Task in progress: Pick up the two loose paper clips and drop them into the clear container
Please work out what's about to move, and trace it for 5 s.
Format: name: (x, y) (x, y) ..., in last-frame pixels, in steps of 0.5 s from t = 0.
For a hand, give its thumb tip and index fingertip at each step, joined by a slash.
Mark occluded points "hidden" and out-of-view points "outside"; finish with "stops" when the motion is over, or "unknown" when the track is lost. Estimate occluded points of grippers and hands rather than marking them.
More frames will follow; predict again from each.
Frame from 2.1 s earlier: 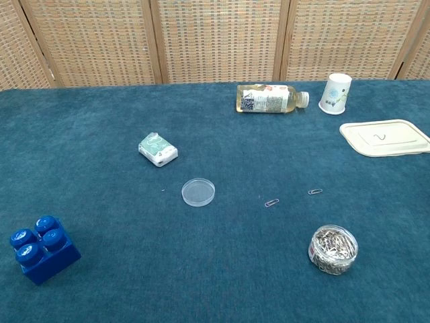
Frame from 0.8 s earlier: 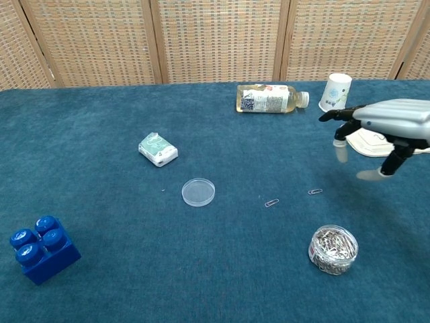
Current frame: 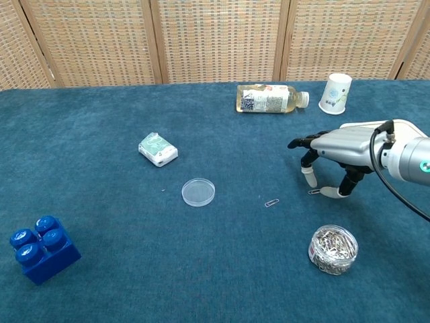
silver paper clip: (315, 192) (315, 192) (317, 193) (317, 193) (318, 187) (343, 192) (354, 226) (347, 240) (346, 241) (339, 246) (339, 246)
five-fingered robot hand: (321, 190)/(314, 186) (322, 193)/(315, 188) (321, 195)/(315, 191) (318, 194)/(316, 191) (318, 189)/(317, 185) (342, 194)/(342, 190) (354, 227)/(353, 223) (348, 241)/(346, 237) (347, 243)/(345, 239) (349, 239)/(312, 210) (320, 193)/(291, 162)

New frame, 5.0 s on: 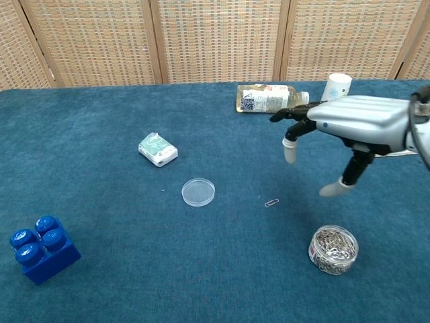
silver paper clip: (271, 203) (271, 203) (271, 203) (271, 203) (271, 203) (271, 204) (273, 203) (273, 203) (275, 193) (312, 195) (345, 227)
five-fingered robot hand: (320, 193)/(291, 162) (279, 190)/(269, 177) (273, 200)/(266, 190) (273, 204)/(267, 195) (273, 206)/(270, 199) (272, 208)/(270, 201) (271, 207)/(270, 203) (270, 206)/(271, 203) (272, 196)/(273, 192) (309, 200)/(309, 196) (343, 231)/(342, 227)

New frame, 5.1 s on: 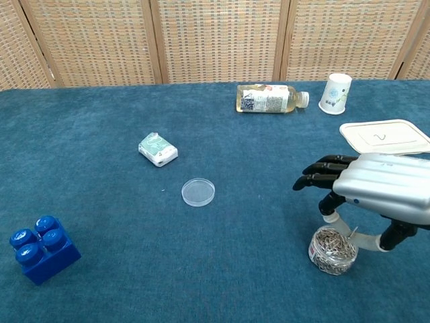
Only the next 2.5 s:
silver paper clip: (352, 234) (344, 244) (347, 242) (342, 246) stops
five-fingered robot hand: (349, 239)/(348, 235) (342, 247)/(341, 243) (345, 245)/(345, 240) (355, 230)/(333, 214) (363, 205)/(335, 183) outside

